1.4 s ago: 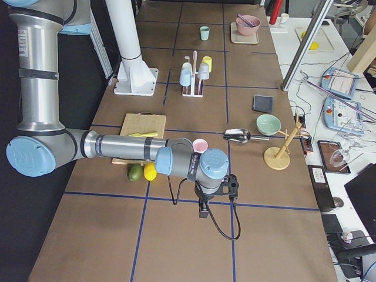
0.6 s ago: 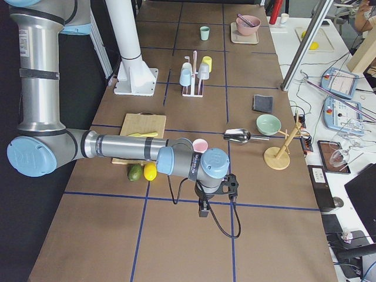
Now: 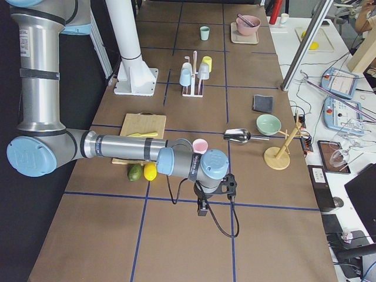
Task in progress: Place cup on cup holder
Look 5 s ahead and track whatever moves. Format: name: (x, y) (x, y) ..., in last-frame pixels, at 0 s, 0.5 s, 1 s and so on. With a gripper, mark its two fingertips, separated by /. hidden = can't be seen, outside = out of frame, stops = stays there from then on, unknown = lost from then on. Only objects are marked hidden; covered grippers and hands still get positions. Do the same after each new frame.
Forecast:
robot's left gripper: outside outside/(220, 3) (220, 12)/(217, 19) (214, 22)/(210, 28) (217, 25)/(212, 31) (218, 28)/(213, 33) (215, 29)/(210, 35) (212, 31)/(208, 36) (209, 31)/(205, 37) (208, 31)/(204, 37) (206, 32)/(203, 38)
robot's right gripper: (200, 189)/(200, 210) (202, 179)/(203, 200) (211, 158)/(212, 177) (218, 149)/(219, 166) (221, 144)/(221, 161) (217, 140)/(217, 156) (214, 142)/(214, 157) (210, 142)/(210, 157) (205, 142)/(205, 157) (202, 143)/(202, 157) (199, 145)/(199, 159)

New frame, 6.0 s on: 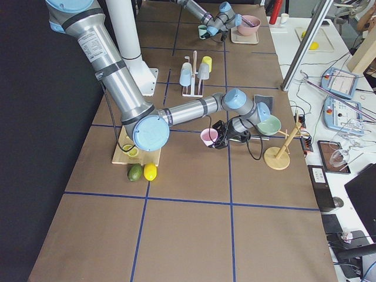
pink cup: (210, 137) (218, 124) (225, 114) (231, 107) (235, 99) (240, 91) (240, 80) (237, 68) (234, 56) (229, 55) (224, 57)
mint green cup: (203, 32) (209, 30) (216, 31) (224, 35) (225, 36) (224, 37) (221, 36) (217, 34) (213, 32) (205, 35) (191, 39)
robot's left gripper: (203, 32)/(201, 37) (207, 30)/(205, 35) (221, 30)/(217, 33) (227, 36)/(221, 39) (229, 45)/(221, 46) (227, 42)/(219, 43) (227, 37)/(219, 38) (225, 32)/(216, 33) (219, 33)/(209, 33) (212, 35)/(202, 36) (195, 40)/(185, 40)
robot's right gripper: (207, 136)/(209, 146) (218, 121)/(222, 132) (224, 114)/(230, 124) (229, 104)/(236, 114) (234, 97)/(243, 106) (237, 86)/(247, 93) (239, 72)/(251, 78) (238, 59)/(249, 65) (231, 48)/(241, 54) (223, 48)/(233, 52) (219, 50)/(229, 52)

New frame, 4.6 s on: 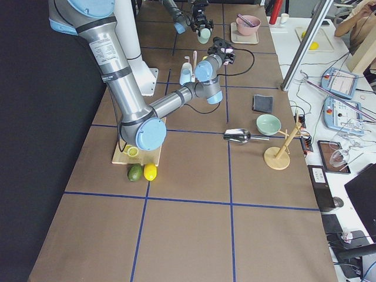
pink cup: (228, 55) (223, 57) (217, 60) (211, 62) (208, 65) (206, 68) (205, 73) (205, 77) stops
mint green cup: (204, 36) (188, 40) (186, 43) (185, 47) (185, 49) (186, 51) (186, 52) (187, 54) (187, 56) (186, 59) (186, 61)
robot's left gripper: (210, 35)/(200, 36) (193, 40)/(184, 40) (191, 41)/(182, 41) (191, 45)/(181, 45) (191, 48)/(181, 49) (191, 49)/(182, 50) (192, 51)/(183, 52) (193, 53)/(183, 54) (195, 51)/(182, 53) (195, 48)/(181, 49) (205, 41)/(193, 44)
robot's right gripper: (222, 48)/(233, 52) (218, 50)/(228, 53) (213, 51)/(223, 53) (208, 56)/(217, 58) (205, 59)/(214, 61) (202, 61)/(211, 63) (199, 63)/(209, 64) (200, 63)/(213, 65) (207, 62)/(221, 64) (221, 64)/(236, 66) (229, 71)/(242, 75)

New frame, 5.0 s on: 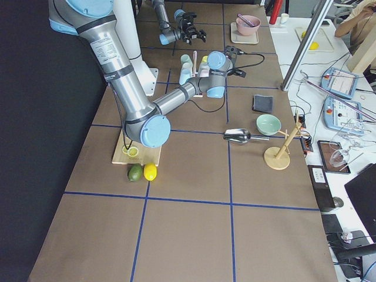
robot's left gripper: (205, 41)/(193, 44) (225, 34)/(215, 38) (238, 23)/(229, 28) (226, 19)/(220, 24) (215, 19)/(211, 23) (212, 11)/(210, 17) outside/(211, 6) outside outside stops
robot's right gripper: (229, 71)/(242, 75) (230, 81)/(242, 88) (230, 95)/(241, 103) (226, 107)/(236, 115) (224, 114)/(233, 124) (226, 134)/(232, 149) (217, 164)/(216, 182) (202, 183)/(199, 203) (199, 187)/(198, 208) (199, 192)/(197, 213) (199, 192)/(197, 214)

